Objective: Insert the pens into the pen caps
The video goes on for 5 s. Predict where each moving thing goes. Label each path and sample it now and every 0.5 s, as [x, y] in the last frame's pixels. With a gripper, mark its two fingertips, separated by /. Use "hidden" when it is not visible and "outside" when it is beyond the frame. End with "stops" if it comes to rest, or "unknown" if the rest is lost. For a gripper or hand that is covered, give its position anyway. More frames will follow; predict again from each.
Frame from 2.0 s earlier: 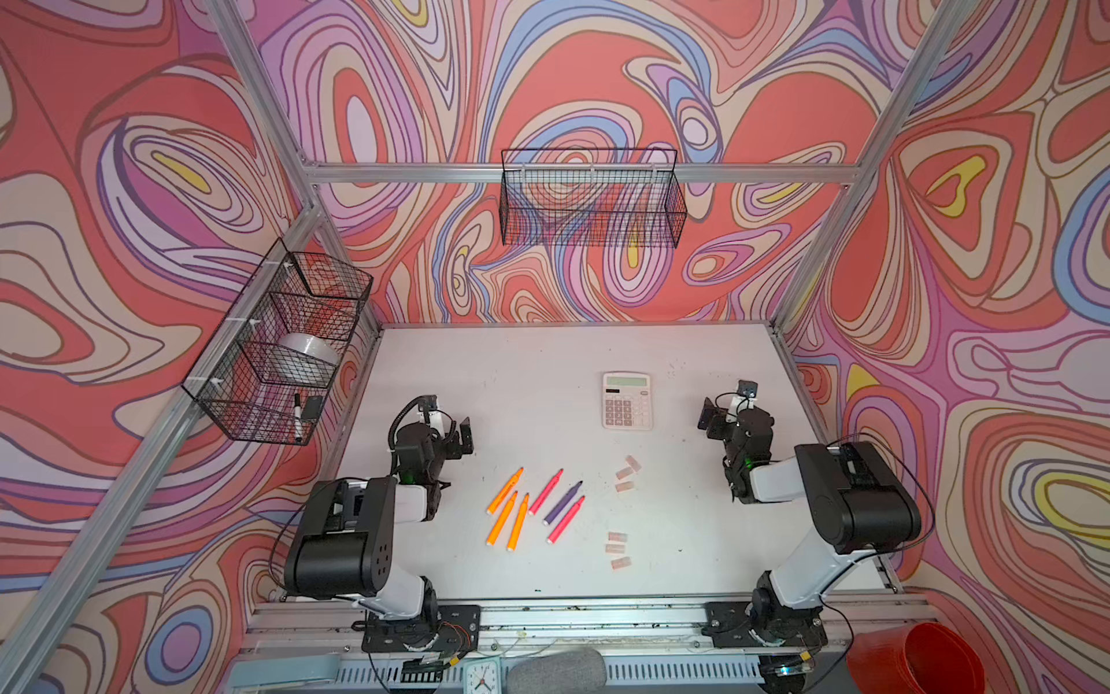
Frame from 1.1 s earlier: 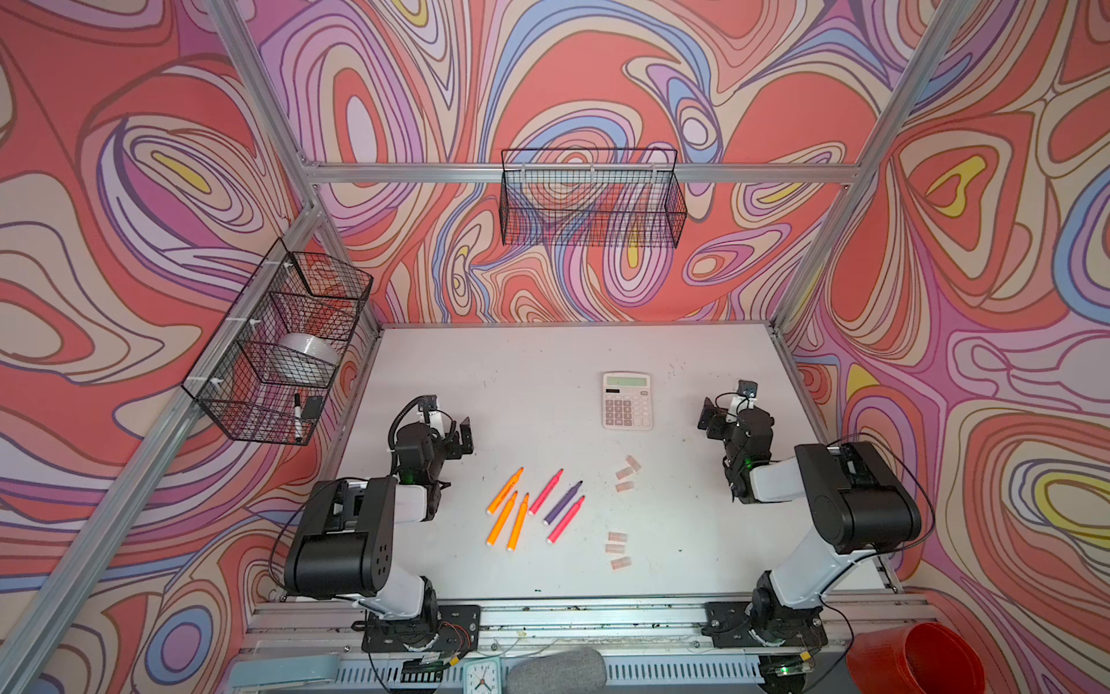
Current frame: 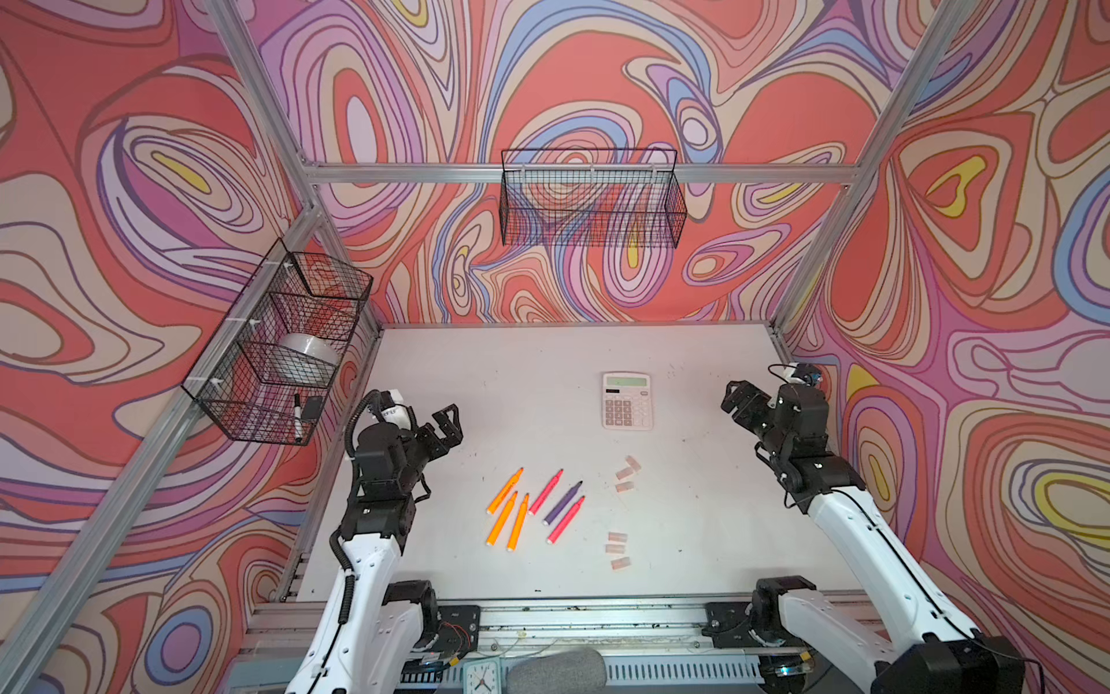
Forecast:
pink highlighter pen: [546, 491] [546, 491] [546, 491] [546, 491] hidden hidden hidden hidden [563, 455] [570, 445] [573, 449]
robot's left gripper: [421, 425]/[456, 408] [457, 446]/[487, 435] [528, 491]/[556, 498] [536, 486]/[556, 491] [538, 488]/[556, 494] [537, 495]/[555, 502] [544, 496]/[549, 499] [548, 479]/[553, 481] [570, 451]/[575, 453] [566, 452]/[571, 454] [568, 462]/[573, 464]
robot's right gripper: [730, 384]/[766, 406] [697, 424]/[719, 440] [647, 456]/[663, 464] [646, 456]/[661, 463] [645, 457]/[659, 463] [644, 456]/[656, 461] [637, 455]/[649, 460] [615, 451]/[626, 457] [578, 446]/[587, 451] [591, 442]/[598, 446] [570, 444]/[579, 447]

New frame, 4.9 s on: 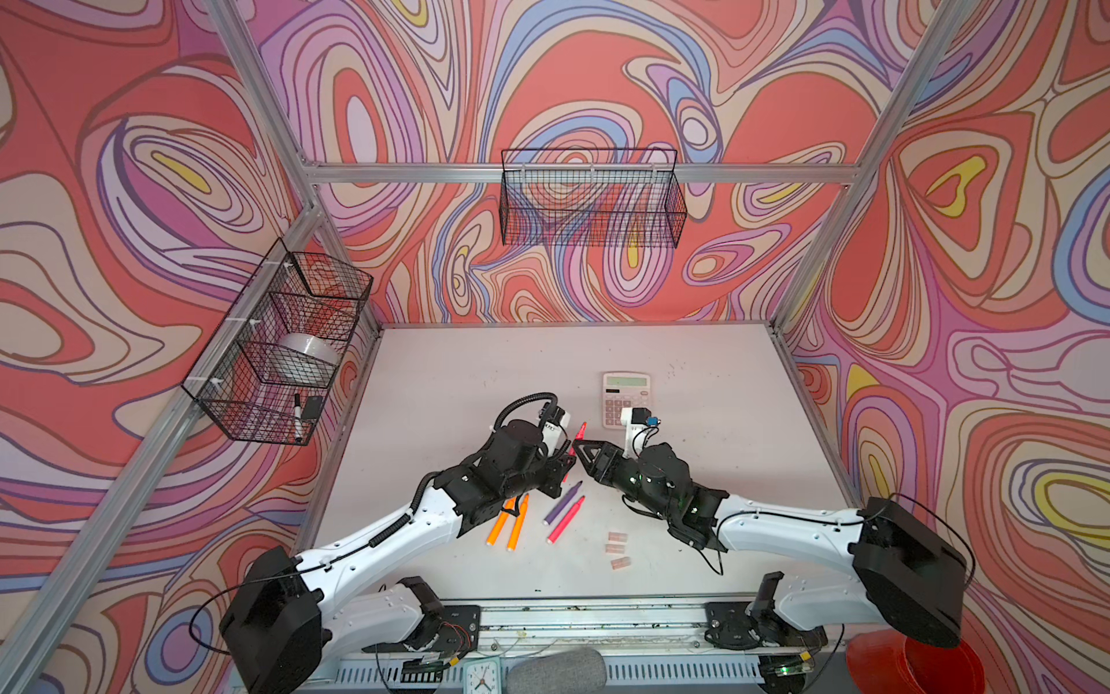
pink highlighter pen: [572, 448] [574, 453] [596, 461] [582, 454] [562, 444] [560, 444] [558, 443] [558, 442] [553, 440] [544, 440] [539, 444]
robot's left gripper: [569, 458]/[574, 460] [567, 462]/[575, 466] [566, 460]/[566, 460] [548, 450]/[581, 470] [557, 449]/[578, 464] [564, 453]/[576, 463] [563, 453]/[568, 456] [560, 452]/[571, 459] [560, 451]/[565, 454] [543, 456]/[549, 458] [540, 437]/[545, 440]
robot's right gripper: [574, 442]/[583, 445] [572, 443]/[573, 444] [600, 442]/[603, 444] [578, 430]/[581, 430] [558, 432]/[561, 433] [555, 434]/[557, 435] [555, 434]/[558, 434] [554, 434]/[556, 435] [549, 434]/[558, 435] [593, 433]/[615, 439] [627, 459]/[633, 462]

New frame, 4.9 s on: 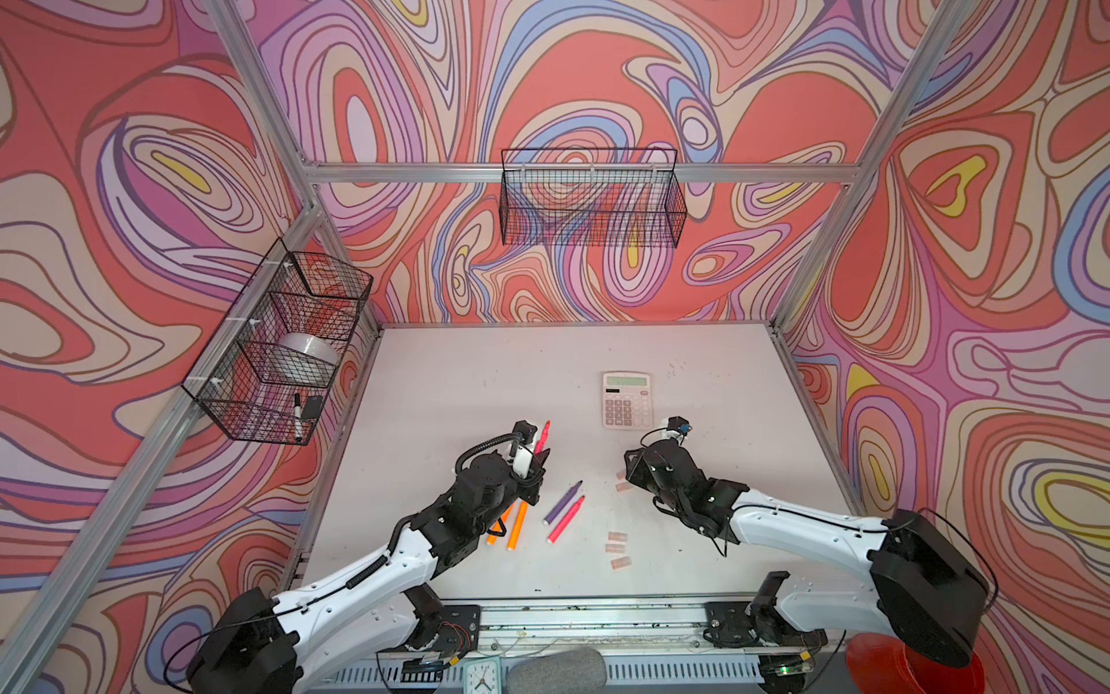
pink highlighter pen: [539, 446] [536, 436] [529, 429] [524, 435] [524, 435] [525, 435] [527, 437] [529, 437] [542, 438] [564, 439] [575, 439]
robot's left gripper: [542, 446]/[547, 449] [541, 427]/[546, 430] [535, 430]/[541, 433] [530, 434]/[535, 437] [530, 435]/[535, 438] [531, 436]/[536, 439] [530, 436]/[535, 438] [535, 437]/[540, 440] [554, 442]/[558, 445] [575, 449]/[579, 452] [587, 447]/[591, 450]
robot's right gripper: [627, 454]/[635, 458] [631, 468]/[636, 471] [630, 471]/[637, 475] [625, 456]/[636, 463] [607, 438]/[620, 444] [599, 436]/[612, 439] [604, 443]/[612, 444] [609, 445]/[612, 446] [621, 419]/[624, 420] [618, 388]/[620, 389] [592, 392]/[595, 392]

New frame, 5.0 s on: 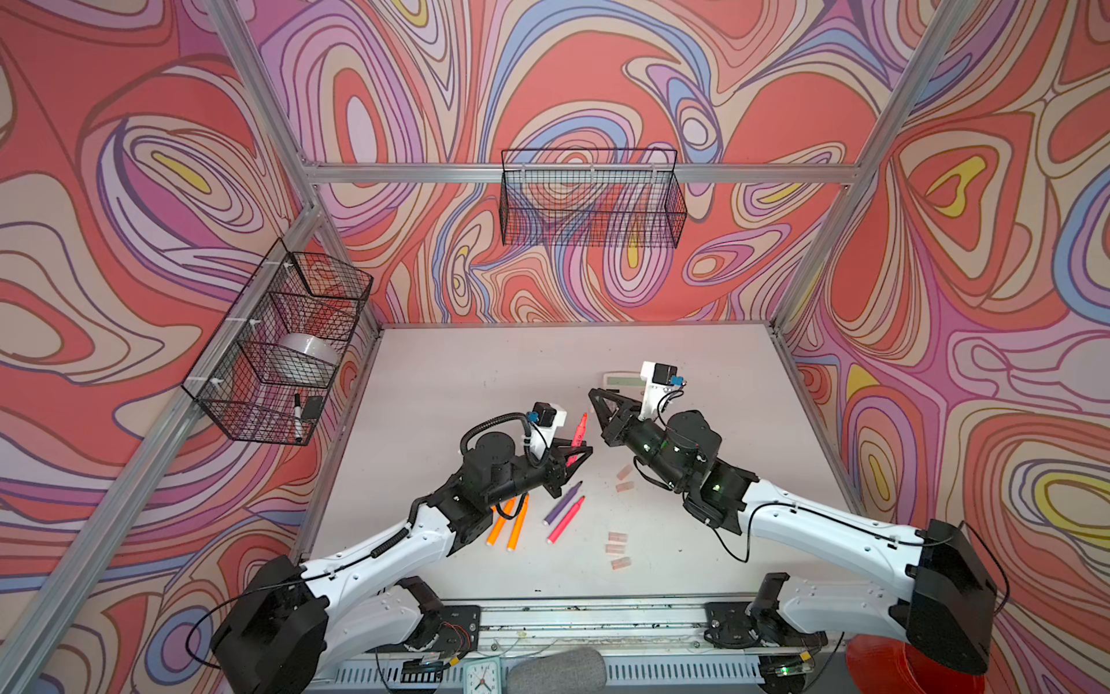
pink highlighter pen: [576, 439] [574, 440] [570, 445] [569, 446] [565, 450] [563, 462] [562, 465] [562, 465] [565, 456] [568, 443] [571, 431]
robot's left gripper: [587, 447]/[591, 450] [587, 445]/[591, 449] [579, 447]/[583, 450] [581, 451]/[585, 454] [579, 448]/[583, 451] [576, 460]/[580, 465] [577, 460]/[580, 464] [575, 458]/[579, 462] [573, 456]/[577, 460] [580, 439]/[585, 443] [581, 421]/[586, 426]
robot's right gripper: [592, 390]/[595, 390] [583, 392]/[585, 392] [577, 400]/[579, 400] [575, 407]/[578, 407] [571, 426]/[588, 420] [583, 423]/[601, 416] [567, 422]/[582, 417] [564, 422]/[572, 419] [565, 423]/[567, 422] [573, 410]/[576, 409] [575, 395]/[578, 395]

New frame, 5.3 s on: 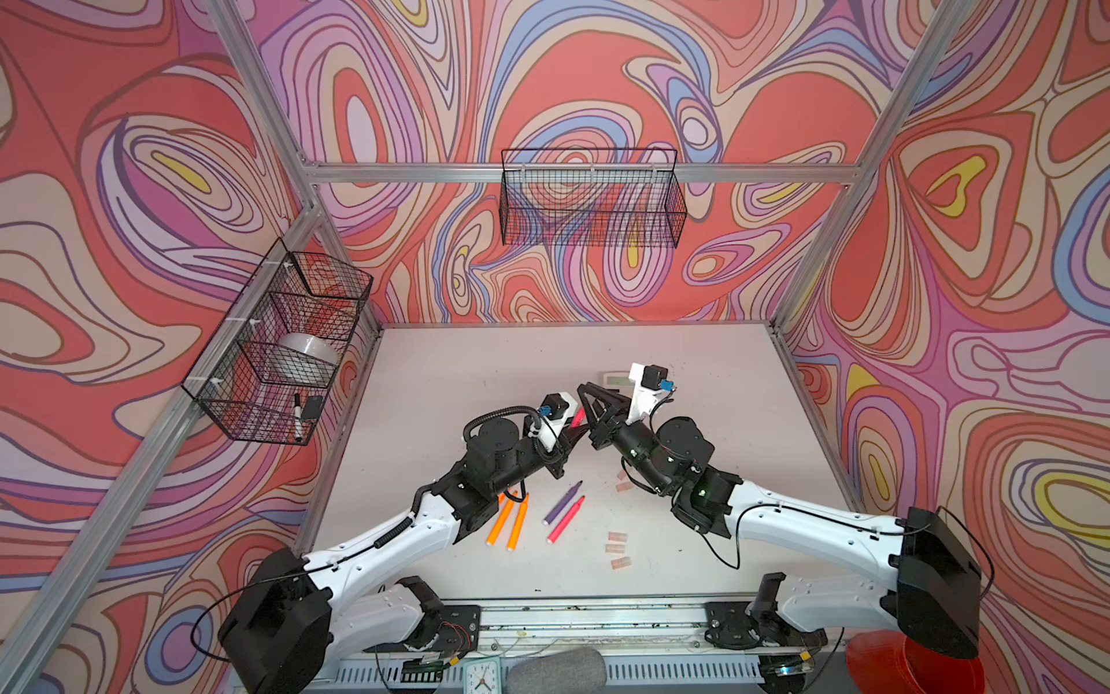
pink highlighter pen: [572, 425] [571, 420] [567, 417] [564, 418] [560, 420] [552, 422] [519, 442] [489, 429] hidden [477, 434] [476, 433]
robot's left gripper: [583, 416]/[587, 421] [582, 410]/[586, 414] [576, 407]/[580, 412] [572, 410]/[576, 415] [567, 414]/[572, 418] [564, 408]/[569, 413] [534, 434]/[539, 438] [492, 419]/[498, 419] [479, 420]/[484, 418] [471, 429]/[476, 427] [469, 433]/[474, 431]
robot's right gripper: [578, 392]/[581, 392] [578, 391]/[581, 390] [573, 391]/[575, 390] [567, 394]/[570, 394] [563, 399]/[566, 398] [555, 393]/[558, 393] [520, 418]/[522, 417] [509, 458]/[525, 452] [557, 457]/[575, 455] [567, 456]/[587, 455] [568, 457]/[589, 456]

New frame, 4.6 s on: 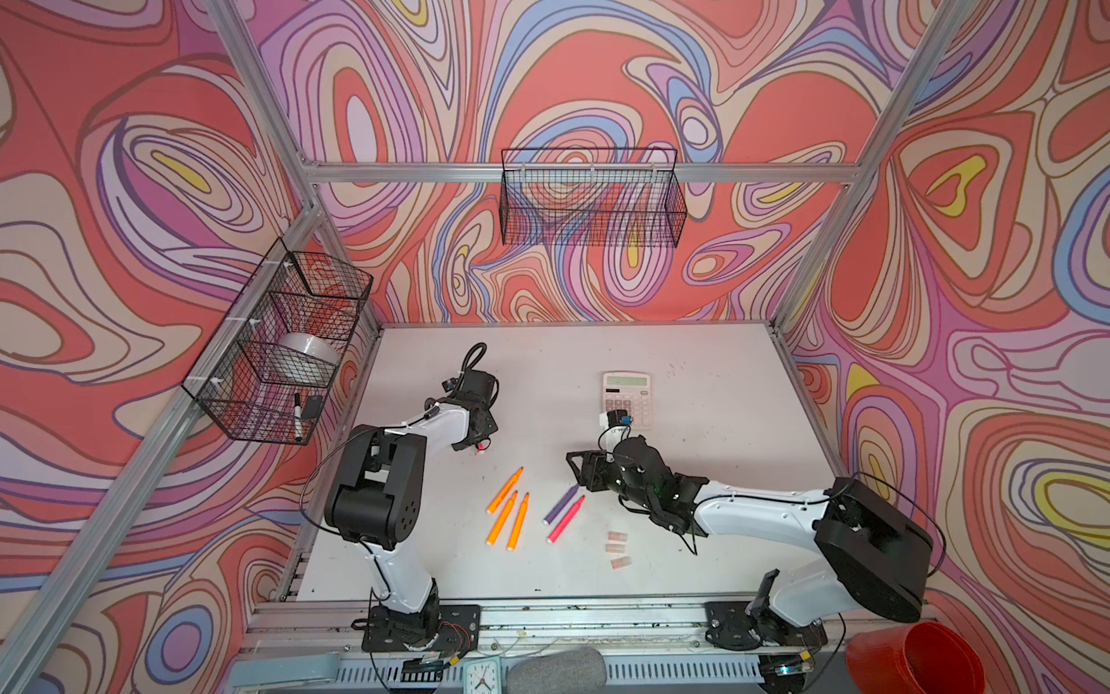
pink highlighter pen: [565, 519] [565, 519] [565, 519] [565, 519] [565, 519] [565, 519] hidden hidden hidden hidden [586, 444]
robot's left gripper: [470, 433]/[475, 431] [469, 433]/[475, 430] [464, 432]/[478, 425] [451, 406]/[480, 392] [516, 446]/[549, 446] [543, 485]/[567, 489] [558, 516]/[578, 525] [557, 526]/[574, 535] [563, 526]/[571, 530] [569, 498]/[574, 500] [584, 453]/[589, 456]
robot's right gripper: [567, 456]/[588, 454] [569, 458]/[589, 457] [569, 458]/[589, 457] [570, 457]/[591, 456] [603, 444]/[626, 447] [619, 450]/[641, 453] [619, 455]/[640, 459] [619, 457]/[640, 460] [620, 458]/[641, 461] [611, 457]/[629, 461] [591, 457]/[607, 459]

